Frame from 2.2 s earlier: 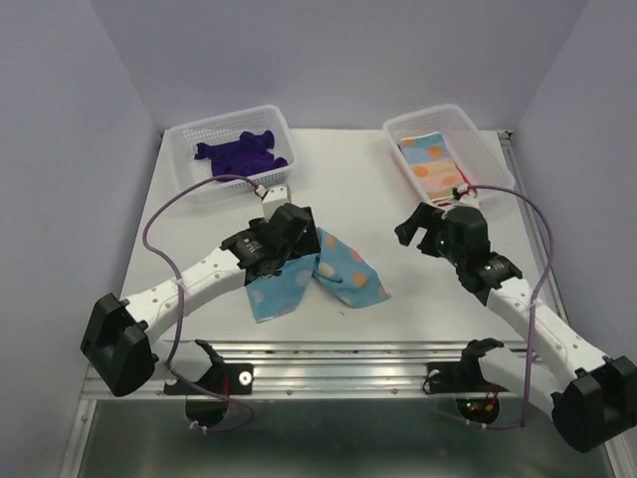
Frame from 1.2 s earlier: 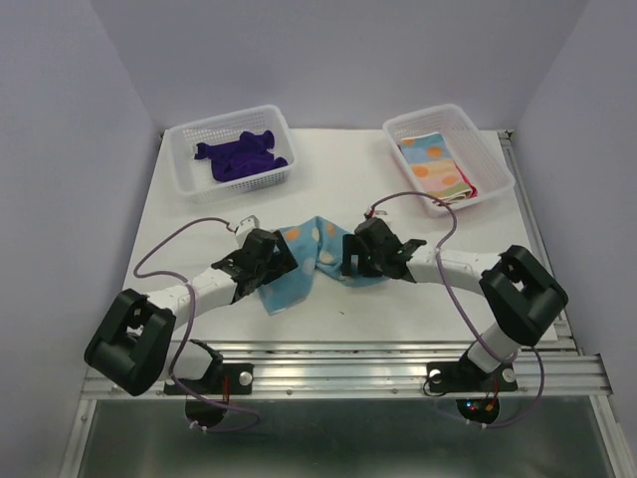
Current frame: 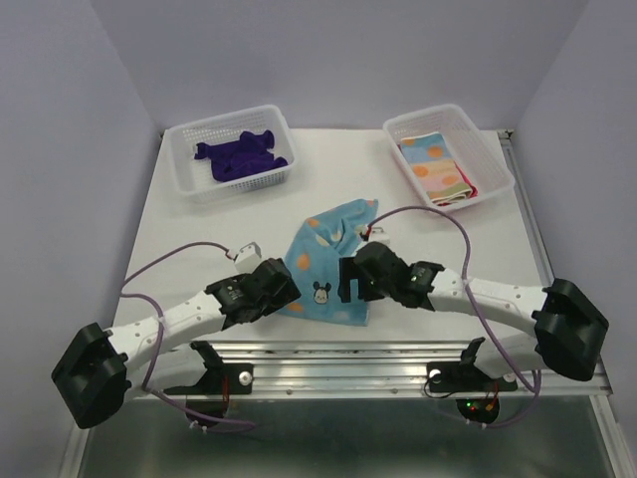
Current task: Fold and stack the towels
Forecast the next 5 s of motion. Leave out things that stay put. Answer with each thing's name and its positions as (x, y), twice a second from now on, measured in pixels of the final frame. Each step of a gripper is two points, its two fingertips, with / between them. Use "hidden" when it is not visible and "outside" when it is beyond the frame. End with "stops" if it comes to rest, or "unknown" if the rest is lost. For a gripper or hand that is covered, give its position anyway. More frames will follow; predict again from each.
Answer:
blue polka-dot towel: (328, 268) (329, 267) (329, 264) (329, 261) (330, 259) (333, 255) (337, 240) (333, 235) (332, 250) (349, 252) (350, 244)
robot's left gripper: (267, 306)/(296, 291) (260, 308)/(288, 291) (268, 308)/(296, 294) (279, 308)/(298, 301) (285, 303)/(286, 302) (293, 299)/(293, 299) (308, 238)/(308, 238) (289, 171)/(289, 171) (288, 186)/(288, 186) (311, 171)/(311, 171) (306, 158)/(306, 158)
robot's right gripper: (341, 287)/(372, 283) (353, 319)/(377, 317) (365, 313)/(367, 313) (364, 304)/(365, 305) (366, 304)/(367, 304) (369, 303)/(370, 303) (372, 246)/(373, 246) (391, 178)/(392, 178) (390, 183)/(391, 183) (398, 170)/(399, 170) (405, 154)/(406, 154)

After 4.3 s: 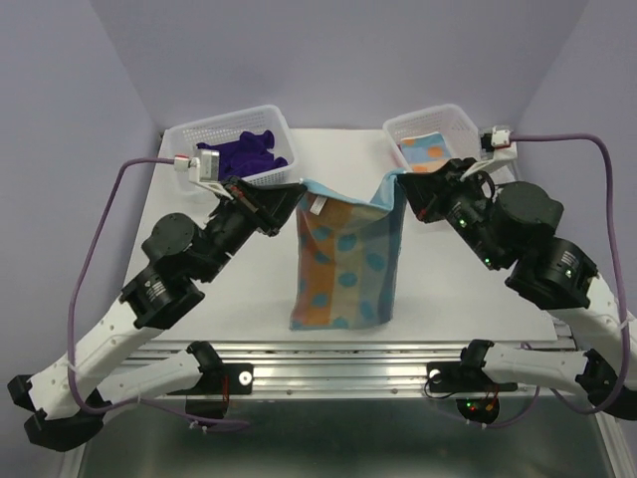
blue polka-dot towel: (348, 255) (350, 247) (351, 239) (351, 235) (351, 246) (351, 256) (351, 260) stops
robot's left gripper: (307, 184)/(307, 184) (308, 160)/(308, 160) (312, 160)/(312, 160) (312, 166)/(312, 166) (307, 184)/(307, 184) (303, 228)/(303, 228) (301, 237)/(301, 237) (301, 270)/(301, 270) (296, 294)/(303, 292) (286, 263)/(313, 255) (293, 227)/(319, 225)
robot's right gripper: (400, 170)/(401, 170) (414, 151)/(415, 151) (397, 173)/(398, 173) (395, 172)/(396, 172) (402, 197)/(403, 197) (396, 239)/(397, 239) (395, 254)/(396, 254) (396, 271)/(396, 271) (389, 301)/(401, 304) (387, 270)/(416, 278) (385, 239)/(414, 247)

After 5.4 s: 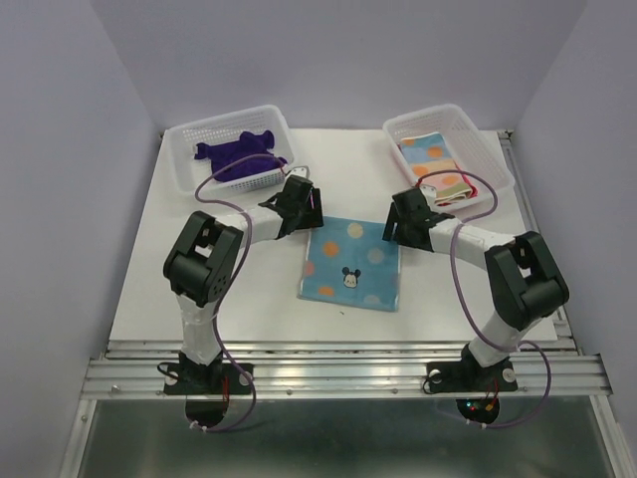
blue polka-dot towel: (351, 263) (351, 263) (352, 260) (352, 259) (352, 259) (353, 261) (353, 269) (353, 275) stops
robot's left gripper: (299, 221)/(320, 220) (307, 217)/(321, 216) (315, 216)/(315, 216) (315, 216)/(315, 216) (315, 217)/(315, 217) (315, 220)/(315, 220) (313, 239)/(313, 239) (313, 256)/(313, 256) (310, 270)/(311, 270) (286, 265)/(311, 264) (283, 271)/(309, 268)
robot's right gripper: (392, 234)/(417, 241) (394, 231)/(411, 235) (391, 224)/(408, 228) (392, 218)/(405, 221) (395, 219)/(396, 219) (395, 218)/(396, 218) (398, 239)/(399, 239) (401, 257)/(402, 257) (396, 283)/(400, 284) (392, 287)/(415, 294) (392, 285)/(415, 293)

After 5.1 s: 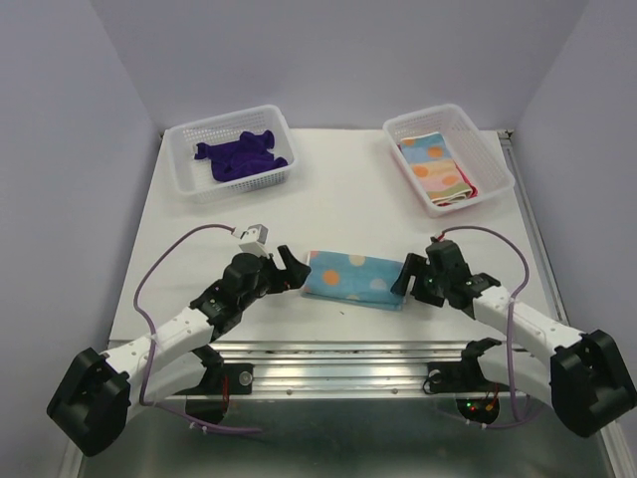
blue polka-dot towel: (353, 280) (353, 280) (353, 280) (357, 275) (383, 258) (421, 245) (449, 244) (485, 222) (476, 206) (456, 188) (445, 172)
robot's left gripper: (282, 271)/(308, 268) (281, 271)/(308, 268) (280, 270)/(306, 266) (275, 270)/(302, 265) (270, 261)/(298, 255) (266, 247)/(296, 241) (259, 234)/(291, 227) (249, 228)/(282, 220) (248, 229)/(281, 221) (246, 226)/(279, 217) (244, 224)/(277, 216)
robot's right gripper: (391, 289)/(415, 297) (392, 288)/(416, 294) (392, 283)/(404, 287) (397, 278)/(397, 278) (424, 232)/(424, 232) (447, 219)/(447, 219) (472, 202)/(472, 201) (488, 173)/(489, 172) (474, 155)/(474, 154) (449, 146)/(449, 146) (448, 135)/(448, 135)

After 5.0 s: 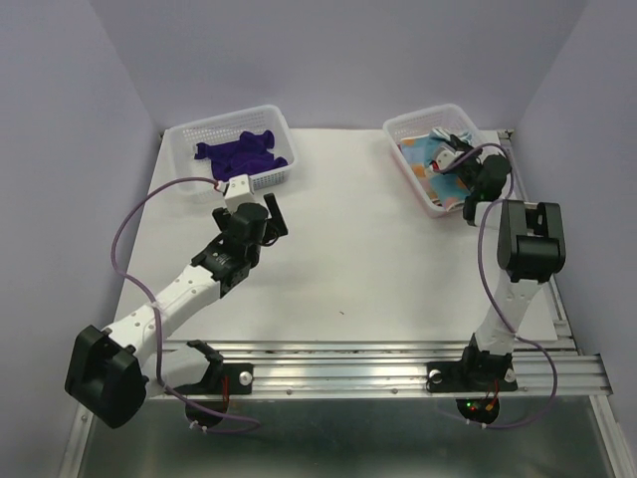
purple towel: (242, 156) (242, 156) (242, 156) (242, 156) (242, 156) (250, 153) (271, 144) (310, 233) (330, 296) (329, 296) (331, 286)
robot's left gripper: (244, 224)/(277, 216) (244, 223)/(277, 214) (233, 190)/(265, 178) (229, 143)/(258, 133) (242, 157)/(264, 149) (247, 150)/(247, 150) (232, 79)/(232, 79) (282, 143)/(291, 144) (226, 238)/(254, 221) (275, 288)/(303, 279) (282, 262)/(309, 252)
robot's right gripper: (448, 135)/(448, 135) (439, 133)/(448, 124) (429, 141)/(458, 122) (412, 107)/(440, 109) (402, 179)/(427, 190) (406, 179)/(431, 190) (412, 186)/(436, 195) (417, 200)/(441, 207) (379, 245)/(408, 247) (362, 305)/(381, 300) (374, 304)/(374, 304)

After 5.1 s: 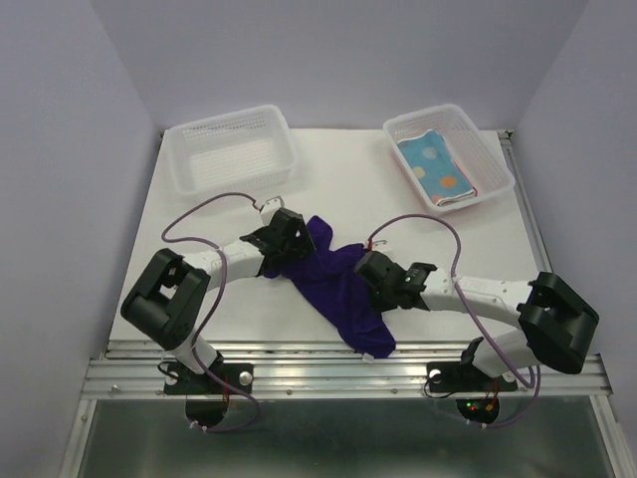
purple towel: (331, 284) (341, 273) (341, 273) (341, 273) (340, 271) (337, 267) (334, 262) (332, 259) (332, 260) (338, 253) (353, 230)
robot's left gripper: (282, 256)/(309, 246) (278, 231)/(305, 223) (290, 232)/(322, 228) (328, 321)/(360, 331) (351, 341)/(379, 354) (340, 326)/(366, 338) (348, 315)/(373, 329) (358, 324)/(377, 337) (367, 332)/(373, 337) (358, 316)/(358, 316) (335, 227)/(335, 227)
robot's right gripper: (376, 302)/(376, 302) (403, 268)/(421, 271) (409, 275)/(433, 282) (411, 279)/(425, 283) (413, 281)/(416, 282) (406, 273)/(408, 273) (400, 259)/(402, 260) (400, 257)/(401, 258) (400, 257)/(401, 258) (404, 256)/(404, 256) (416, 194)/(417, 194)

